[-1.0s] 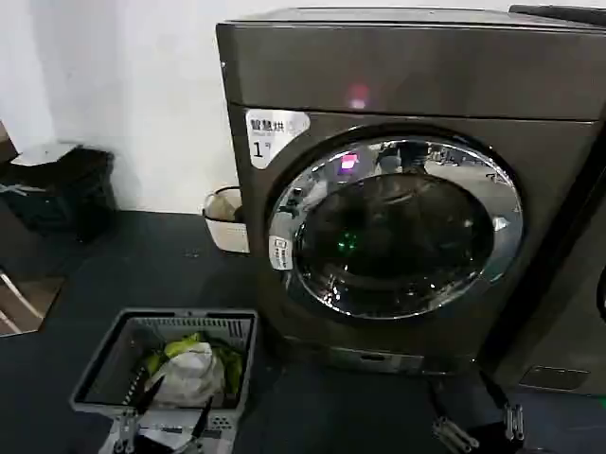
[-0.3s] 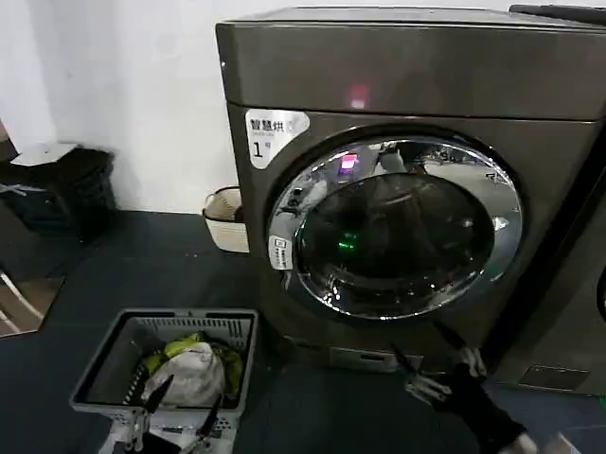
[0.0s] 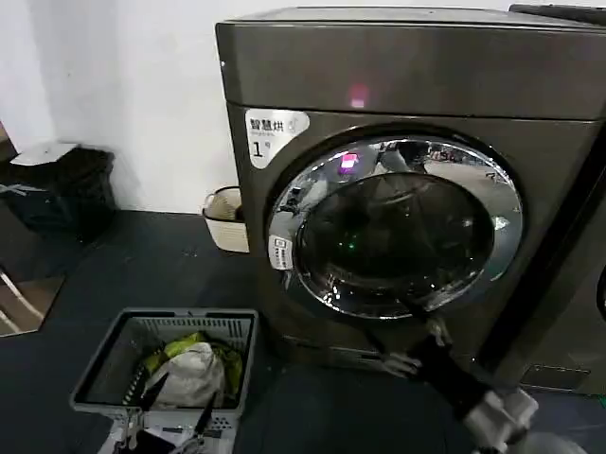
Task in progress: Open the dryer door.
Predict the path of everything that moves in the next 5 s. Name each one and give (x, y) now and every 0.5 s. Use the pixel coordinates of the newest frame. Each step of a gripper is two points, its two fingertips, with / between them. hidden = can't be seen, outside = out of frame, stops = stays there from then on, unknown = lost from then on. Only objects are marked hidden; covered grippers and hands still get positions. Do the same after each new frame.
round chrome-rimmed glass dryer door: (395, 231) (395, 231) (395, 231) (395, 231) (395, 236) (395, 246) (400, 266) (407, 281) (412, 289) (414, 291) (422, 302)
robot's left gripper: (174, 382)/(217, 399) (172, 382)/(214, 399) (176, 389)/(218, 407) (174, 389)/(216, 405) (178, 384)/(218, 398) (160, 341)/(197, 354) (168, 303)/(197, 316) (199, 272)/(221, 289) (253, 266)/(271, 290) (308, 278)/(323, 307) (347, 288)/(362, 322)
robot's right gripper: (343, 313)/(373, 286) (302, 290)/(327, 262) (276, 276)/(299, 248) (265, 270)/(288, 244) (258, 289)/(277, 258) (266, 335)/(278, 296) (282, 393)/(288, 342) (310, 428)/(310, 369) (353, 413)/(358, 357) (414, 380)/(431, 338) (537, 333)/(579, 313)

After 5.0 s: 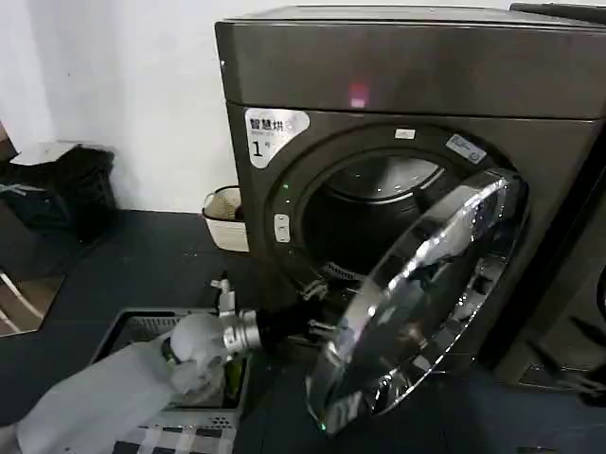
round chrome-rimmed glass dryer door: (422, 302) (472, 328) (549, 340) (582, 331) (586, 322) (587, 315) stops
robot's left gripper: (347, 288)/(362, 322) (392, 304)/(409, 344) (457, 331)/(479, 377) (532, 349)/(560, 401) (588, 335)/outside (564, 299)/(601, 344) (529, 269)/(570, 313) (414, 271)/(441, 313) (319, 311)/(327, 354) (234, 308)/(227, 346) (166, 313)/(150, 347)
robot's right gripper: (537, 333)/(579, 313) outside outside stops

